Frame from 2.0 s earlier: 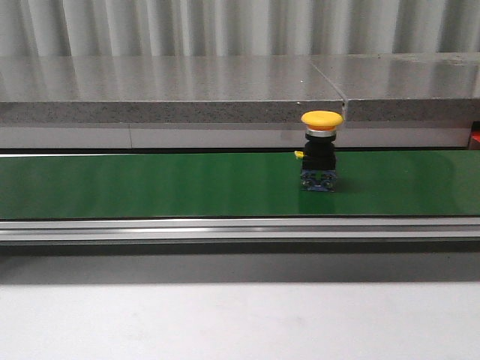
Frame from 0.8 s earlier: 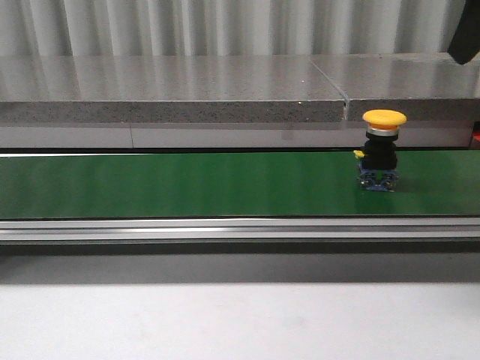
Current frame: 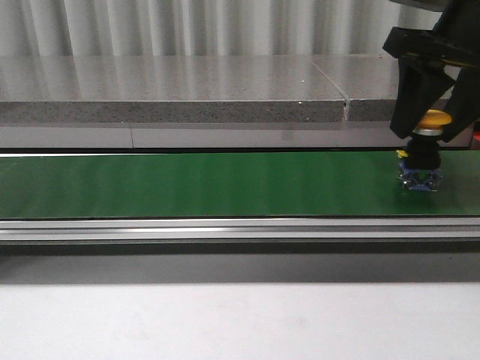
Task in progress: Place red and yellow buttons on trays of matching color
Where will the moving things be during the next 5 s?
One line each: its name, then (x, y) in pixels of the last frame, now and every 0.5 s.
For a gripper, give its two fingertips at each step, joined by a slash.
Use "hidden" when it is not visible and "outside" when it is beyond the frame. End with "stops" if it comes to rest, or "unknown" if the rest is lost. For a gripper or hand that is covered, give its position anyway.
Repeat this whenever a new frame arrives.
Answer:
yellow mushroom push button: (424, 151) (445, 123) (469, 103) hidden hidden hidden hidden hidden hidden hidden hidden
robot's right gripper: (402, 129)/(440, 133) (409, 115)/(438, 119) outside outside outside outside outside outside outside outside outside

